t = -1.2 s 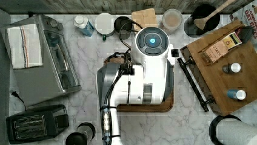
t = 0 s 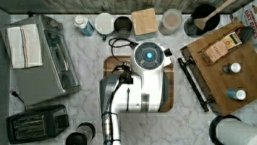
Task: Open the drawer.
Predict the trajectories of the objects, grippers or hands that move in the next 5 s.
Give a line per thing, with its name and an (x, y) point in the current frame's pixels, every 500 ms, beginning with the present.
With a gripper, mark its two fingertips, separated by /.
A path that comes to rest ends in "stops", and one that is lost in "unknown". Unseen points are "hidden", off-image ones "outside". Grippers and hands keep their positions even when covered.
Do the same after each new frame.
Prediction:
gripper: (151, 77)/(132, 71) (154, 88)/(134, 90) (164, 83)/(145, 89) (187, 85)/(169, 92) (190, 87)/(173, 95) (190, 88)/(175, 98) (201, 90)/(185, 98) (204, 86)/(188, 94) (204, 84)/(188, 91) (198, 84)/(183, 91) (195, 86)/(181, 95)

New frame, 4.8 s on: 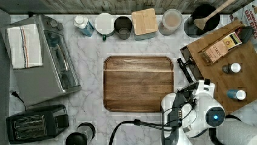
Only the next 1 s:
wooden drawer with black handle: (195, 83) (192, 84) (190, 85)
gripper: (198, 86)/(183, 94) (193, 86)/(180, 95) (190, 87)/(176, 96)

